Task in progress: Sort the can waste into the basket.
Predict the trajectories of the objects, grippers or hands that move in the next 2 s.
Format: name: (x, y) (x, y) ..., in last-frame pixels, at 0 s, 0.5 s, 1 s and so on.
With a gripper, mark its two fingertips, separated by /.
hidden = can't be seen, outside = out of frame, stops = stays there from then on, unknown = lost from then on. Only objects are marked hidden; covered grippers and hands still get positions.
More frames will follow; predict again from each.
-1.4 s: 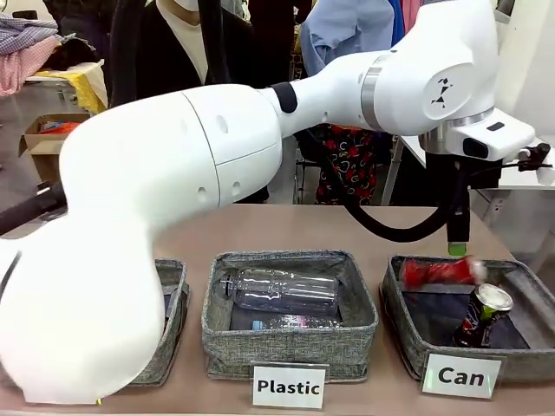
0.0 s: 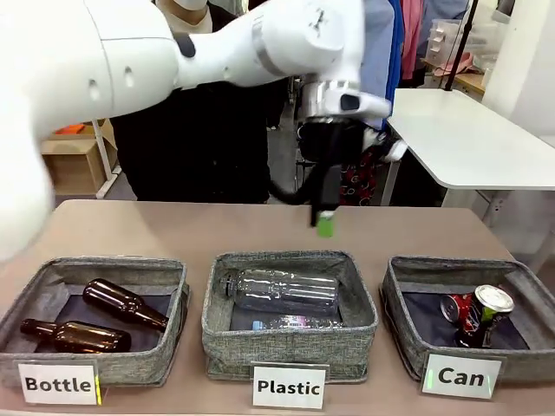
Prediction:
robot's left gripper: (317, 240)/(312, 233) (230, 280)/(222, 281) (147, 190)/(140, 211) (98, 213)/(90, 246) (105, 214)/(96, 246)
robot's right gripper: outside (553, 210)/outside (508, 220)/(521, 190) (432, 211)/(445, 173) (409, 243)/(403, 204)

